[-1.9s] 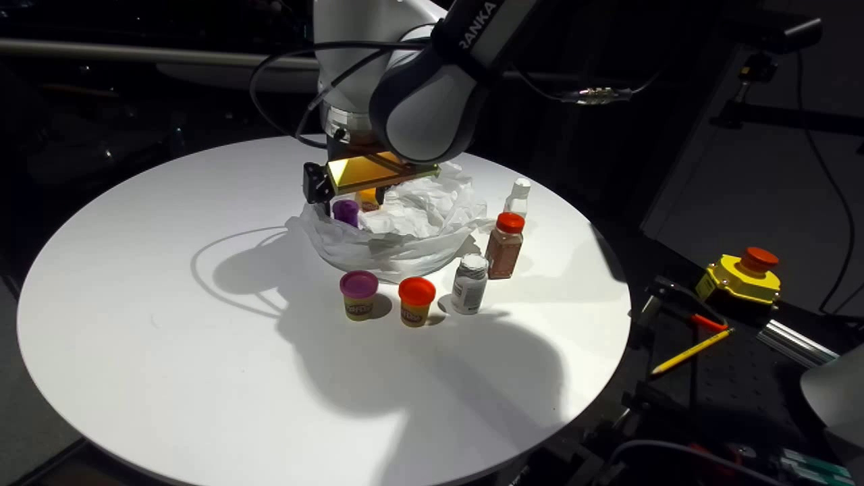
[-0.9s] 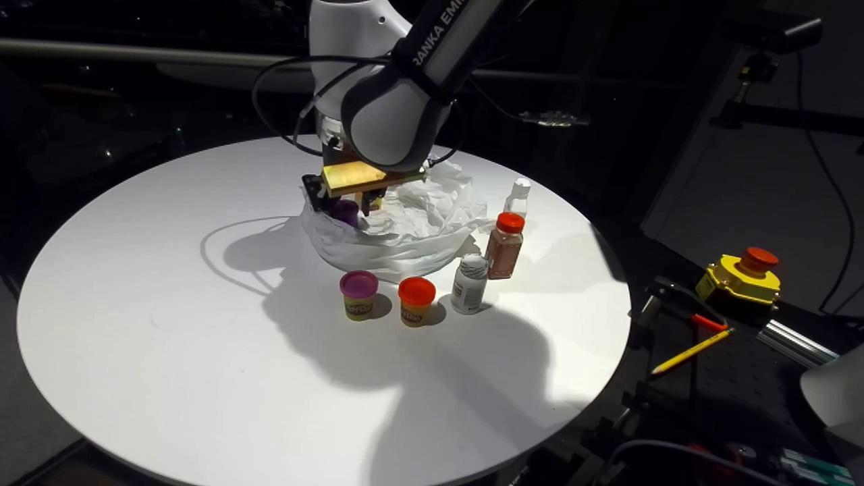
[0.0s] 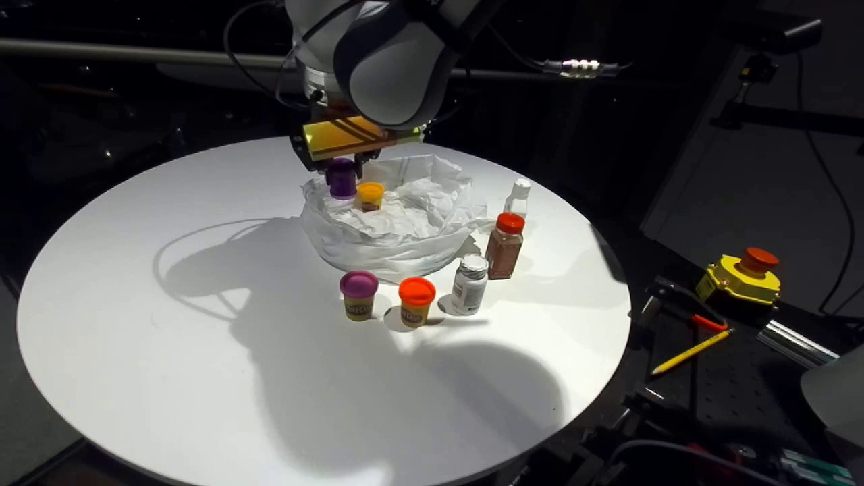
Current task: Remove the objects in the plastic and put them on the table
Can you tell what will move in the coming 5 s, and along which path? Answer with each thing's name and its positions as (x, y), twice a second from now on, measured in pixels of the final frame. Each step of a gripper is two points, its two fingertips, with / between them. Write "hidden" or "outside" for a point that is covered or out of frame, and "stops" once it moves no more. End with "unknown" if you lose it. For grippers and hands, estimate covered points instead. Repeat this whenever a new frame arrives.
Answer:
purple plastic container: (342, 178) (316, 187) hidden hidden (309, 305) stops
Play-Doh tub with pink-purple lid: (359, 294) (359, 294) (367, 290) (375, 284) stops
gripper: (356, 173)/(329, 179) (334, 174)/(300, 182) (330, 265)/(295, 281) (332, 296)/(299, 314) (330, 280)/(279, 306) (331, 194)/(266, 212) (396, 157)/(346, 172) (419, 172)/(377, 186) (402, 187)/(360, 199) (393, 190)/(351, 197) (385, 191)/(355, 196)

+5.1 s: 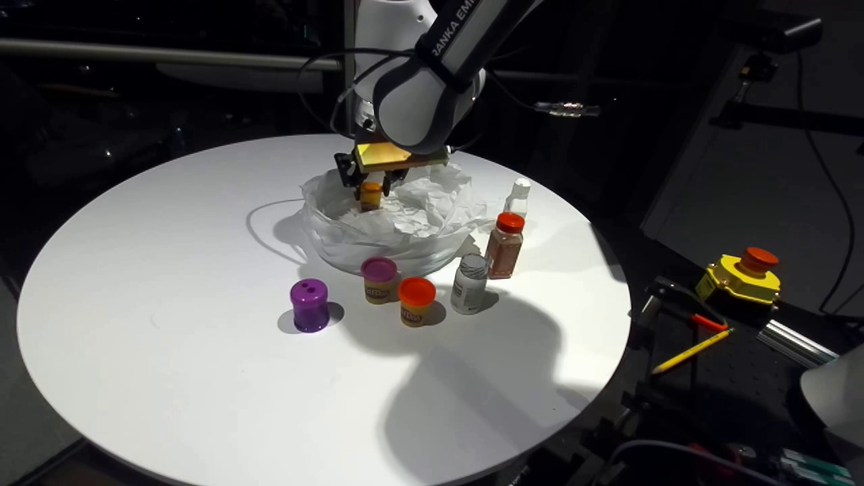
Play-Doh tub with yellow lid: (370, 197) (374, 191) (371, 170) (386, 190) (381, 254) (370, 300) (360, 310) stops
gripper: (384, 192)/(357, 197) (386, 185)/(362, 189) (383, 162)/(357, 169) (401, 171)/(373, 182) (393, 241)/(362, 262) (388, 287)/(359, 310) (376, 302)/(347, 323) (380, 259)/(325, 291) (382, 167)/(317, 196) (430, 101)/(367, 139) (445, 87)/(384, 126)

